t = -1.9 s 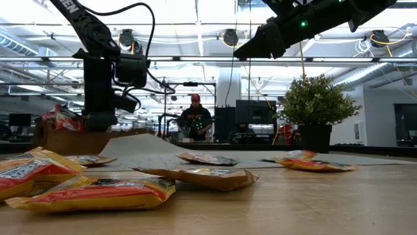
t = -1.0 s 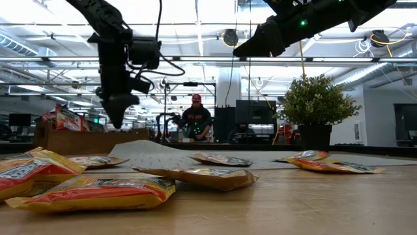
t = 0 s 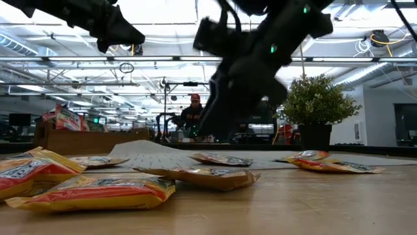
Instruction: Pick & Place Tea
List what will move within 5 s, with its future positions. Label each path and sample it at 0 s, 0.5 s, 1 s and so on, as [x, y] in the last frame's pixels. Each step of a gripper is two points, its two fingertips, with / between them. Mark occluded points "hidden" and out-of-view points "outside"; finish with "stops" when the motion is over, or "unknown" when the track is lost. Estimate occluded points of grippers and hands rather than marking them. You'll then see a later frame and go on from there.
tan tea packet: [221, 160] [233, 155] [272, 161] [271, 161] [261, 161] [252, 161] [245, 160] [240, 161] [235, 162] [220, 146] [199, 120]
white placemat: [251, 157] [251, 158] [264, 161] [264, 161] [259, 160] [254, 160] [251, 159] [251, 159] [250, 159] [247, 159] [244, 158]
red and yellow tea packet: [334, 166] [338, 166] [355, 168] [349, 167] [354, 168] [359, 168] stops
orange and green tea packet: [304, 157] [306, 157] [321, 156] [320, 156] [317, 156] [314, 156] [312, 156] [312, 156] [312, 156] [309, 156] [305, 155]
brown printed tea packet: [95, 162] [95, 162] [124, 167] [124, 167] [120, 166] [117, 166] [115, 165] stops
robot's right gripper: [199, 133]/[197, 128] [213, 160]/[211, 162] [247, 115]/[247, 119] [263, 159]/[269, 156] [259, 162]/[266, 162] [211, 125]/[213, 135] [251, 151]/[248, 148] [259, 165]/[257, 161] [234, 145]/[235, 144] [247, 183]/[248, 177] [229, 159]/[229, 158]

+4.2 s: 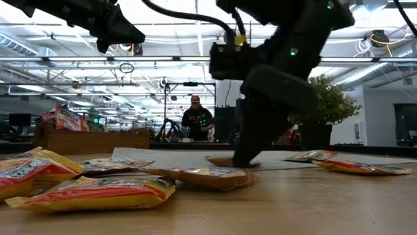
tan tea packet: [233, 162] [212, 135] [190, 109] [166, 79] [169, 70] [168, 72] [167, 74] [170, 74] [166, 66] [164, 93] [165, 141]
orange and green tea packet: [312, 156] [308, 156] [303, 155] stops
robot's left gripper: [146, 40]/[147, 38] [146, 40]/[147, 38] [146, 40]/[147, 38] [148, 35]/[149, 33] [161, 58]/[162, 56] [169, 51]/[169, 49] [160, 64]/[165, 58] [156, 62]/[164, 53] [156, 63]/[164, 53] [161, 58]/[162, 58] [146, 51]/[146, 51]
robot's right gripper: [238, 169]/[239, 165] [252, 183]/[252, 181] [201, 119]/[201, 119] [172, 86]/[172, 86] [170, 80]/[170, 80] [169, 80]/[169, 80] [173, 81]/[173, 81] [175, 82]/[175, 81] [168, 69]/[168, 69] [167, 74]/[167, 73] [167, 84]/[170, 80]

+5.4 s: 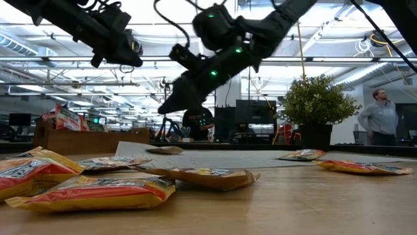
tan tea packet: [165, 151] [165, 151] [168, 151] [158, 107] [158, 87] [158, 77] [156, 78] [155, 78] [132, 93] [113, 114] [105, 126]
robot's left gripper: [143, 64]/[144, 64] [148, 75]/[149, 74] [148, 75]/[150, 74] [149, 76]/[151, 74] [149, 80]/[151, 78] [153, 80]/[159, 70] [166, 79]/[168, 73] [163, 72]/[164, 71] [149, 76]/[149, 76] [119, 101]/[119, 101] [106, 119]/[106, 119]
robot's right gripper: [159, 113]/[162, 111] [167, 146]/[168, 137] [169, 153]/[169, 151] [160, 111]/[160, 111] [161, 90]/[161, 90] [159, 81]/[159, 81] [157, 81]/[157, 81] [158, 82]/[158, 82] [161, 96]/[163, 92] [166, 106]/[169, 101] [164, 105]/[167, 100]

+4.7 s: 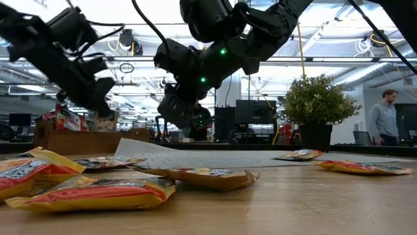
tan tea packet: [106, 124] [104, 128] [102, 131] stops
robot's left gripper: [112, 113]/[112, 113] [103, 123]/[103, 123] [103, 119]/[108, 119] [126, 90]/[132, 87] [140, 69]/[143, 61] stops
robot's right gripper: [166, 106]/[169, 100] [164, 105]/[167, 100] [164, 106]/[167, 101] [160, 104]/[164, 99] [162, 66]/[164, 61] outside/[352, 78] outside outside outside outside [366, 200]/[348, 183]

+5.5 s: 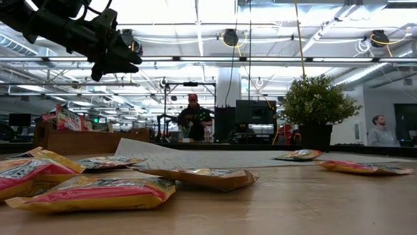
tan floral tea packet: hidden hidden hidden hidden hidden [352, 180] [346, 178] [330, 175] [325, 164] [257, 106] [190, 66]
robot's left gripper: [140, 69]/[143, 61] [140, 69]/[143, 62] [140, 69]/[143, 62] [140, 69]/[143, 62] [140, 69]/[143, 62] [140, 69]/[143, 62] [140, 69]/[143, 62] [140, 69]/[143, 62] [140, 69]/[143, 62] [140, 69]/[143, 62] [144, 62]/[147, 53]
robot's right gripper: outside outside outside outside outside outside [333, 71]/[310, 76] [370, 232]/[325, 202] [372, 231]/[354, 220] [236, 91]/[235, 90] [180, 64]/[181, 64]

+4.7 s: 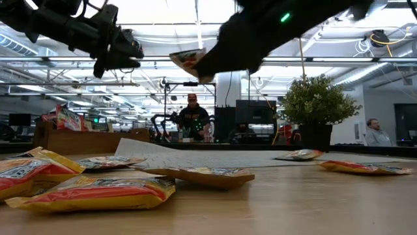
tan floral tea packet: [193, 65] [188, 67] [186, 70] [187, 70] [186, 70] [188, 73] [181, 69] [156, 80] [120, 110] [106, 126] [104, 131]
robot's left gripper: [142, 65]/[145, 57] [144, 65]/[148, 57] [161, 61]/[163, 52] [171, 70]/[174, 54] [182, 70]/[186, 55] [185, 67]/[186, 64] [182, 53]/[182, 53] [155, 71]/[155, 71] [123, 98]/[123, 98] [108, 117]/[108, 117] [107, 121]/[107, 121]
robot's right gripper: [195, 71]/[196, 70] [181, 71]/[181, 71] [182, 73]/[182, 73] [184, 74]/[184, 74] [183, 73]/[184, 73] [184, 75]/[184, 75] [183, 80]/[186, 81] [178, 85]/[184, 91] [179, 88]/[184, 93] stops

